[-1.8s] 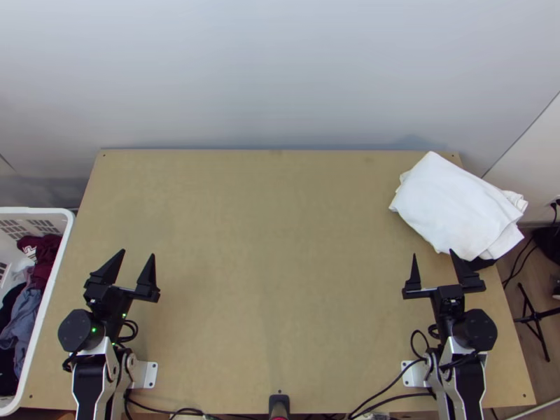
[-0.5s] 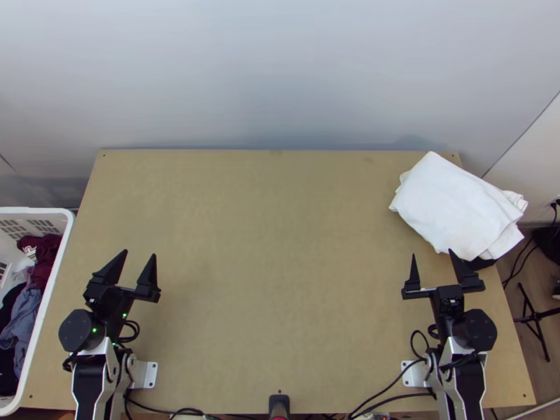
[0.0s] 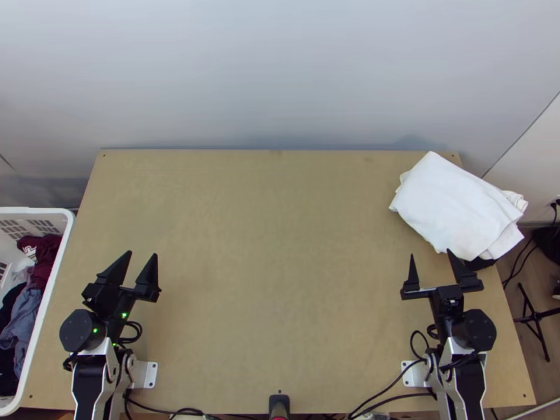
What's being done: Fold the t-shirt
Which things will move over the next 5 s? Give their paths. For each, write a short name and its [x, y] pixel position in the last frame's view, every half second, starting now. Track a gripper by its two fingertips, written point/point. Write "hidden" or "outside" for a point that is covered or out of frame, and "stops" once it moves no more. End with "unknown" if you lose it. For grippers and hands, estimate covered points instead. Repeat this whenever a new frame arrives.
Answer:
blue t-shirt: [20, 325] [20, 325] [20, 325] [20, 325] [20, 325] [20, 325] [20, 324] [17, 315] [27, 293] [93, 256] [174, 265]
robot's left gripper: [136, 254]/[162, 257] [137, 252]/[163, 257] [97, 230]/[135, 236] [15, 242]/[52, 239] outside/[20, 292] [0, 315]/[26, 304] [22, 314]/[30, 310] outside outside [110, 231]/[110, 231] [240, 252]/[240, 252]
robot's right gripper: [409, 254]/[447, 248] [413, 252]/[452, 247] [439, 230]/[485, 225] [440, 205]/[486, 198] [405, 206]/[446, 196] [379, 196]/[418, 182] [371, 195]/[409, 181] [355, 202]/[391, 185] [350, 208]/[385, 190] [392, 218]/[430, 207] [436, 252]/[476, 253]

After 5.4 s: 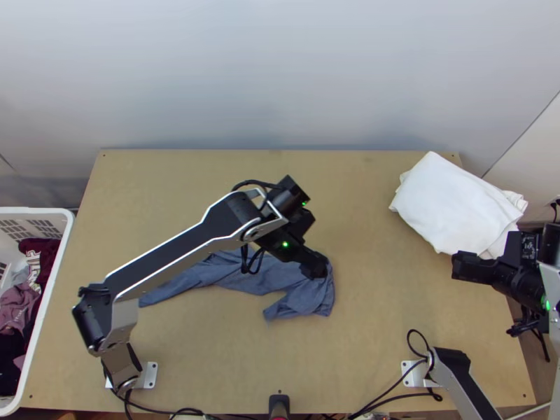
blue t-shirt: [238, 273] [238, 273] [238, 273] [238, 273] [238, 273] [238, 273] [240, 273] [244, 272] [270, 256] [312, 229] [337, 237]
robot's left gripper: [304, 261]/[327, 276] [223, 242]/[248, 256] [149, 251]/[178, 256] [102, 266]/[133, 264] [85, 271]/[114, 262] [86, 277]/[116, 267] [90, 288]/[120, 277] [96, 295]/[125, 285] [112, 294]/[140, 287] [169, 271]/[194, 276] [270, 276]/[290, 298]
robot's right gripper: [448, 255]/[490, 261] [408, 260]/[445, 256] [338, 271]/[365, 250] [269, 290]/[287, 261] [204, 280]/[216, 261] [184, 287]/[195, 269] [187, 283]/[196, 270] [188, 272]/[189, 271] [224, 205]/[225, 205] [370, 174]/[371, 174] [440, 203]/[441, 203]

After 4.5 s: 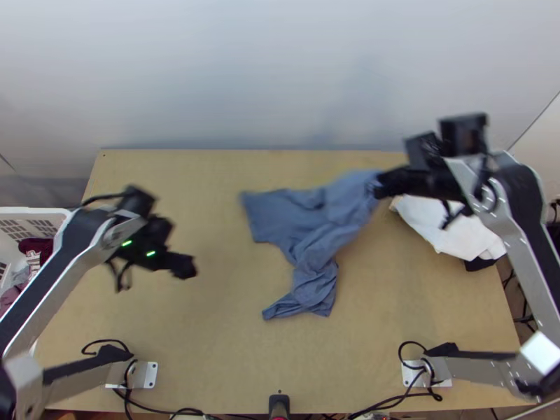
blue t-shirt: [312, 229] [337, 237] [361, 245] [366, 246] [367, 246] [365, 246] [338, 241] [297, 239] [288, 241] stops
robot's left gripper: [169, 271]/[194, 276] [270, 276]/[290, 298] [305, 296]/[323, 323] [306, 283]/[322, 307] [306, 285]/[317, 301] [310, 293]/[310, 293] [269, 234]/[269, 234] [197, 213]/[197, 213] [207, 199]/[207, 199] [198, 187]/[219, 194] [211, 200]/[237, 213]
robot's right gripper: [370, 174]/[371, 174] [440, 203]/[441, 203] [465, 219]/[466, 219] [469, 220]/[470, 220] [468, 218]/[469, 218] [467, 217]/[467, 217] [435, 222]/[436, 222] [402, 256]/[403, 256] [370, 292]/[393, 286] [362, 283]/[386, 274] [349, 254]/[368, 246]

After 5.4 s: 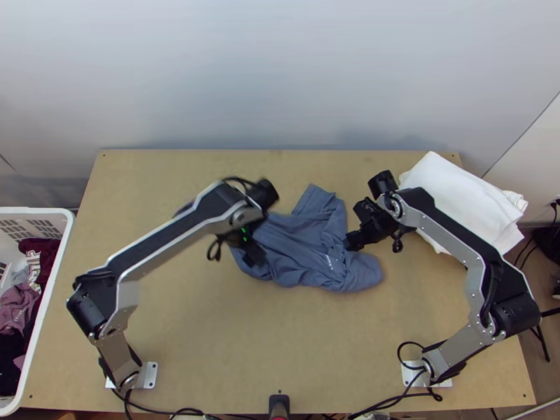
blue t-shirt: [288, 243] [300, 241] [313, 239] [323, 240] [325, 241] [326, 241] [329, 241] [329, 239] [279, 221] [258, 210] [268, 221]
robot's left gripper: [227, 236]/[249, 257] [224, 246]/[245, 270] [230, 261]/[248, 288] [243, 261]/[259, 288] [251, 263]/[266, 289] [263, 266]/[275, 285] [271, 272]/[272, 273] [229, 231]/[229, 231] [140, 181]/[140, 181] [121, 161]/[121, 161] [170, 191]/[170, 191]
robot's right gripper: [344, 250]/[355, 245] [346, 252]/[346, 251] [421, 218]/[421, 218] [469, 228]/[469, 228] [469, 229]/[469, 229] [467, 228]/[467, 228] [467, 225]/[467, 225] [430, 228]/[430, 228] [420, 205]/[420, 205] [418, 194]/[418, 194] [403, 227]/[403, 227]

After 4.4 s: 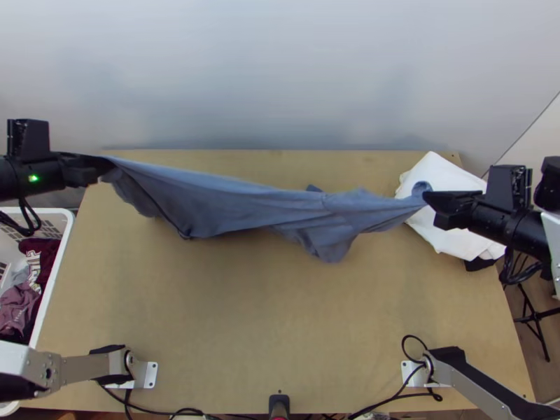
blue t-shirt: [255, 208] [266, 219] [276, 230] [276, 214] [278, 238] [265, 305] [271, 297] [269, 285] stops
robot's left gripper: [117, 163]/[117, 163] [160, 184]/[160, 184] [189, 195]/[189, 195] [173, 165]/[173, 165] [106, 205]/[106, 205] [95, 237]/[95, 237] [165, 238]/[165, 238] [173, 219]/[173, 219] [158, 191]/[182, 195] [176, 200]/[197, 208] [184, 213]/[200, 223]
robot's right gripper: [419, 192]/[420, 192] [404, 221]/[404, 221] [404, 224]/[404, 224] [423, 189]/[423, 189] [468, 202]/[468, 202] [488, 227]/[488, 227] [406, 215]/[407, 215] [387, 199]/[387, 199] [375, 195]/[375, 195] [370, 200]/[370, 200] [370, 200]/[371, 200]

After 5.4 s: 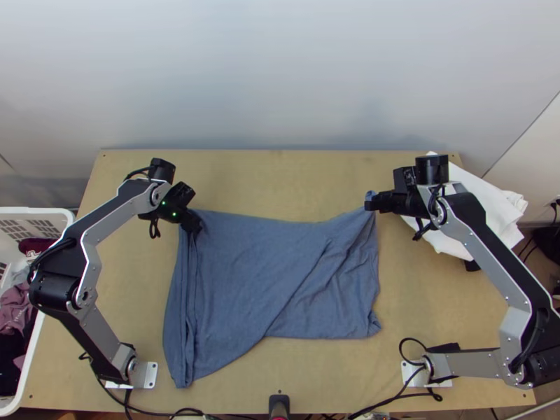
blue t-shirt: [267, 282] [267, 281] [264, 270] [260, 252] [288, 276] [271, 270] [261, 255] [261, 240] [260, 243] [260, 250] [260, 251]
robot's left gripper: [185, 217]/[198, 227] [190, 223]/[191, 223] [167, 195]/[167, 195] [59, 179]/[59, 179] [9, 237]/[9, 237] [101, 209]/[101, 209] [137, 171]/[137, 171] [154, 165]/[154, 165] [156, 187]/[156, 187] [153, 214]/[153, 214] [147, 214]/[169, 222]
robot's right gripper: [371, 198]/[371, 198] [371, 201]/[371, 201] [380, 195]/[380, 195] [455, 207]/[455, 207] outside [459, 201]/[459, 201] [395, 171]/[395, 171] [374, 162]/[374, 162] [360, 177]/[360, 177] [363, 213]/[363, 213] [350, 225]/[371, 222]

